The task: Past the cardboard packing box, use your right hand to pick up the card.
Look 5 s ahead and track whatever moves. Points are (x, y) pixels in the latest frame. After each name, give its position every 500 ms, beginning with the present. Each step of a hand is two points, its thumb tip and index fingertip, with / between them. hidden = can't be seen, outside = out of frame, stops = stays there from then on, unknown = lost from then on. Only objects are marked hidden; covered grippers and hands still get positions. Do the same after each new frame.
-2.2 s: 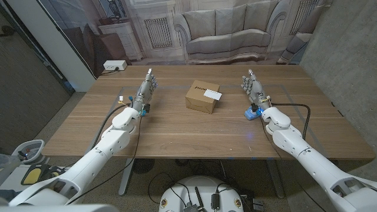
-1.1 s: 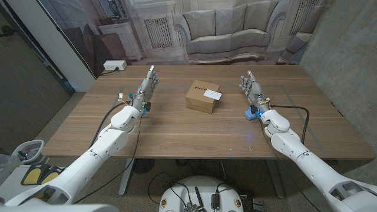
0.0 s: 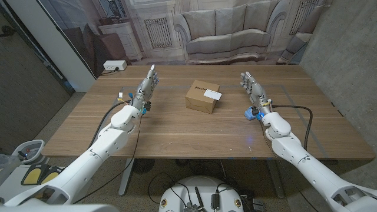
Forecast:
right hand: (246, 72)/(242, 74) (244, 73)/(241, 73) (242, 74)/(241, 72) (241, 76)/(241, 71) (241, 77)/(242, 72) (240, 78)/(242, 72) (240, 79)/(242, 72) (239, 80)/(242, 72) (238, 81)/(241, 72) (236, 82)/(240, 71) (235, 83)/(238, 72)

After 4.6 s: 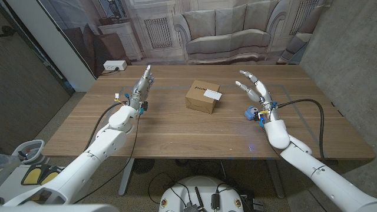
right hand: (236, 82)/(240, 71) (235, 84)/(238, 73) (233, 86)/(236, 74) (230, 89)/(233, 77) (228, 91)/(231, 79) (227, 93)/(229, 80) (227, 95)/(228, 81) (227, 97)/(227, 82) (227, 98)/(225, 85) (225, 99)/(223, 87) (224, 100)/(221, 88)

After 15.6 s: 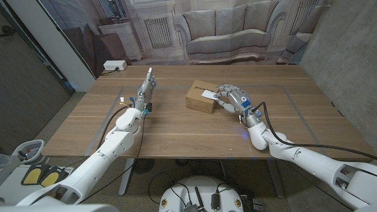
white card: (210, 95) (210, 95) (210, 95) (210, 94) (210, 93) (211, 93) (211, 92) (211, 90) (213, 87) (214, 84) (215, 81)
right hand: (215, 98)/(214, 96) (215, 98)/(214, 96) (216, 97)/(214, 95) (216, 96)/(214, 93) (216, 94)/(214, 92) (216, 92)/(214, 91) (217, 90)/(215, 89) (218, 88)/(216, 87) (219, 85)/(217, 84) (220, 82)/(219, 81) (222, 80)/(220, 78)

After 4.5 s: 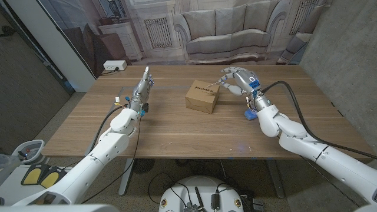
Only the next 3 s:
white card: (214, 84) (215, 81) (216, 77) (216, 73) (217, 68) (219, 63) (220, 59)
right hand: (220, 82)/(219, 81) (222, 80)/(220, 78) (223, 76)/(221, 74) (224, 71)/(222, 69) (225, 66)/(223, 64) (228, 61)/(226, 59) (229, 58)/(227, 55)

